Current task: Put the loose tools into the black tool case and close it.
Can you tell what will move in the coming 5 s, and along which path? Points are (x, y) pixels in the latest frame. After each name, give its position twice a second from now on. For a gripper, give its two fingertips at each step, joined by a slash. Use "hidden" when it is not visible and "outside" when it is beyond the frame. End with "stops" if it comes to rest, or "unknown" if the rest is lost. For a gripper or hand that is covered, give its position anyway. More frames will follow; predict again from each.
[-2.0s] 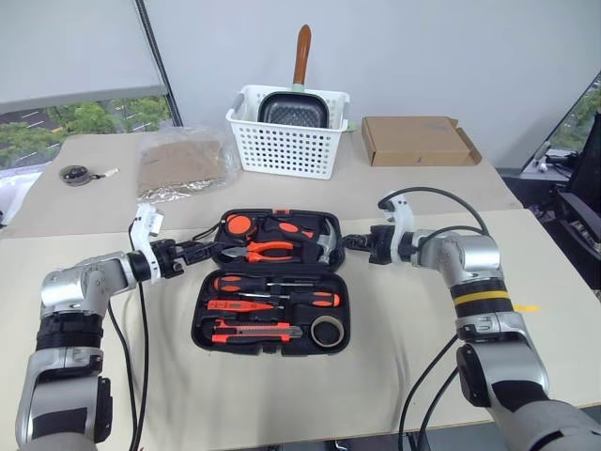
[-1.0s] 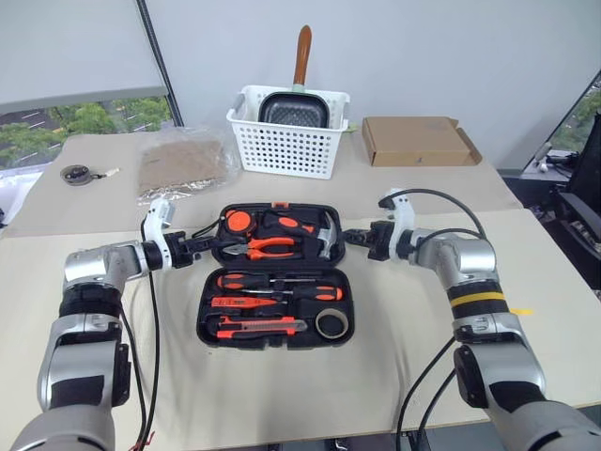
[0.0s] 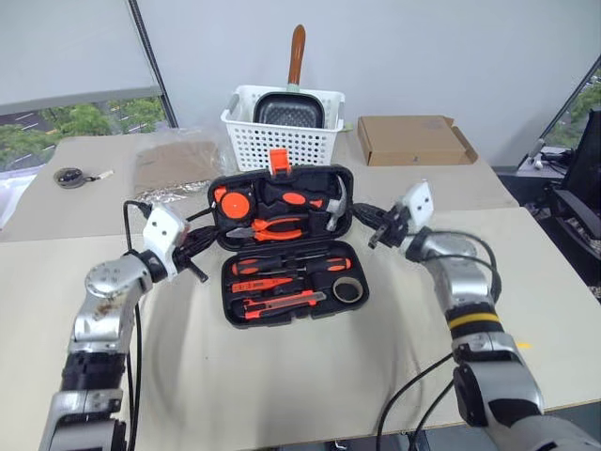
black tool case: (289, 246) (297, 275) (295, 271) (289, 253) (284, 250) stops
left gripper: (224, 227)/(224, 230) (218, 271)/(225, 289) (214, 236)/(231, 257) (263, 217)/(280, 240) (290, 222)/(304, 243) (293, 224)/(307, 244) (294, 224)/(307, 244) (292, 224)/(305, 244) stops
right gripper: (349, 207)/(349, 210) (369, 256)/(368, 272) (353, 283)/(349, 298) (350, 242)/(342, 255) (345, 241)/(330, 265) (332, 250)/(322, 266) (323, 259)/(322, 262) (320, 263)/(319, 266) (317, 267)/(316, 270) (321, 266)/(312, 276) (318, 263)/(308, 274)

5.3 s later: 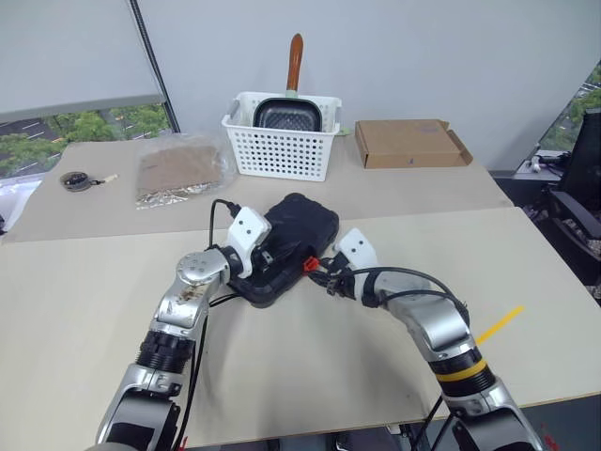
right gripper: (316, 261)/(305, 272) (318, 256)/(307, 269) (314, 252)/(302, 265) (310, 249)/(298, 262) (312, 255)/(297, 273) (315, 258)/(297, 275) (311, 258)/(297, 271) (311, 259)/(300, 270) (316, 250)/(300, 267) (315, 247)/(300, 264) (310, 252)/(303, 262)

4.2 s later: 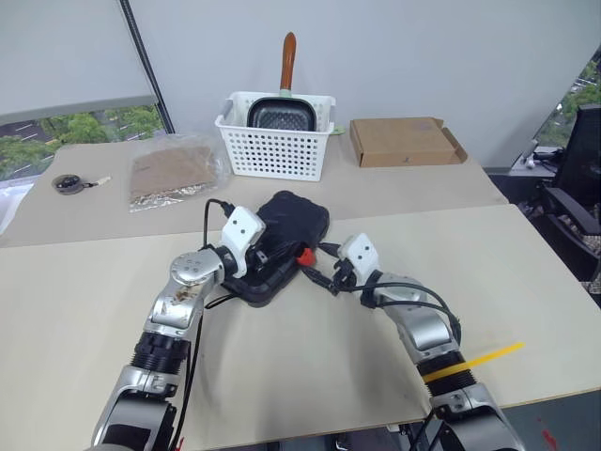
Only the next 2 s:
right gripper: (317, 244)/(299, 266) (313, 249)/(301, 263) (308, 254)/(304, 260) (302, 262)/(301, 265) (299, 268)/(298, 271)

